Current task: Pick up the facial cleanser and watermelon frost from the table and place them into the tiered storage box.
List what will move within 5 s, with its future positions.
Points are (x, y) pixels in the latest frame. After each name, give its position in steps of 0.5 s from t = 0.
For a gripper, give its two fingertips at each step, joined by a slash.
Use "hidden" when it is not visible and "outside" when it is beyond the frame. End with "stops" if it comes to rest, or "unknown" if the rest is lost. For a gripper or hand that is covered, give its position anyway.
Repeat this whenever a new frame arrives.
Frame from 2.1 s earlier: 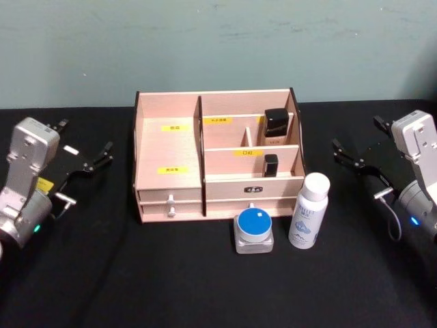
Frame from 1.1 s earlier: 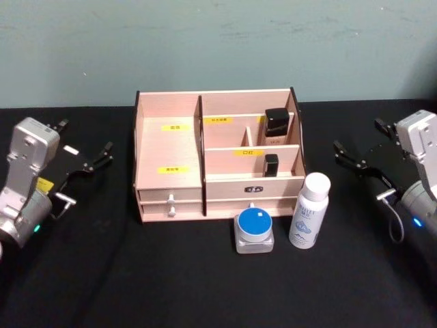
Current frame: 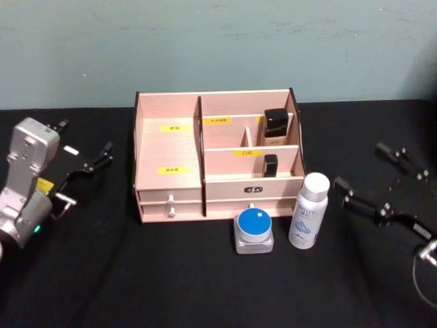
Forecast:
white cleanser bottle: (309, 212) (309, 212) (309, 212) (309, 212) (309, 212) (309, 212) (309, 212) (309, 211) (307, 210) (289, 186) (259, 145)
robot's right gripper: (338, 185)/(377, 153) (327, 222)/(363, 190) (317, 234)/(350, 204) (307, 227)/(339, 198) (297, 219)/(329, 191) (294, 218)/(325, 189) (295, 216)/(323, 190) (300, 211)/(319, 194) (299, 211)/(318, 194) (279, 189)/(298, 169) (247, 144)/(266, 123)

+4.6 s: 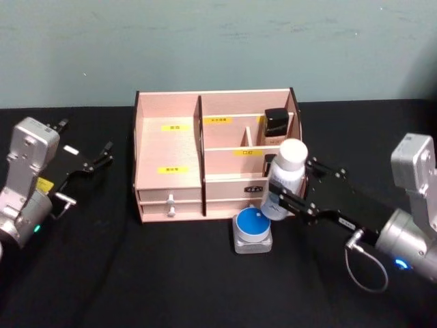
white cleanser bottle: (284, 180) (253, 137) (242, 110) (238, 106) (231, 107) (229, 114) (229, 119) (229, 122) stops
robot's right gripper: (272, 180)/(291, 160) (241, 137)/(260, 116) (230, 108)/(250, 90) (228, 105)/(247, 88) (220, 107)/(238, 90) (219, 115)/(237, 99) (218, 124)/(236, 108) (219, 124)/(236, 108) (214, 129)/(241, 104) (218, 113)/(249, 83) (233, 128)/(268, 94)

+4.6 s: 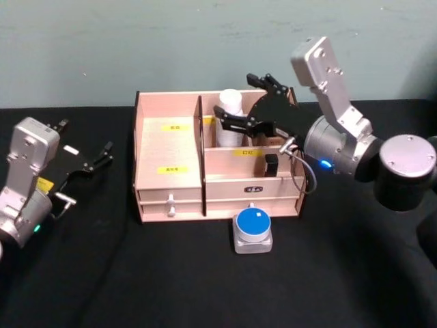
robot's right gripper: (219, 110)/(251, 78) (238, 139)/(272, 104) (259, 206)/(294, 168) (270, 248)/(304, 214) (256, 244)/(288, 212) (243, 239)/(275, 209) (240, 240)/(271, 210) (238, 242)/(269, 212) (238, 241)/(268, 212) (242, 237)/(264, 215) (241, 237)/(264, 215)

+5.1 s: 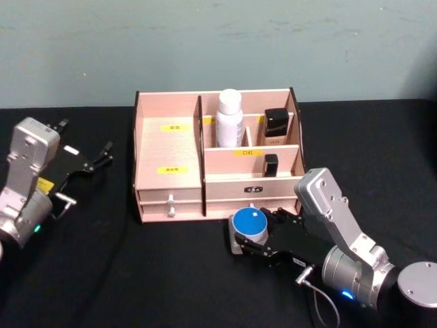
clear jar with blue lid: (249, 232) (228, 212) (190, 182) (183, 167) (177, 153) (174, 150) stops
robot's right gripper: (240, 236)/(263, 214) (220, 217)/(242, 191) (180, 187)/(204, 160) (168, 165)/(191, 141) (167, 153)/(190, 131) (166, 151)/(188, 130) (163, 154)/(192, 127) (162, 144)/(194, 111) (205, 115)/(246, 82) (296, 104)/(343, 83) (328, 130)/(375, 116)

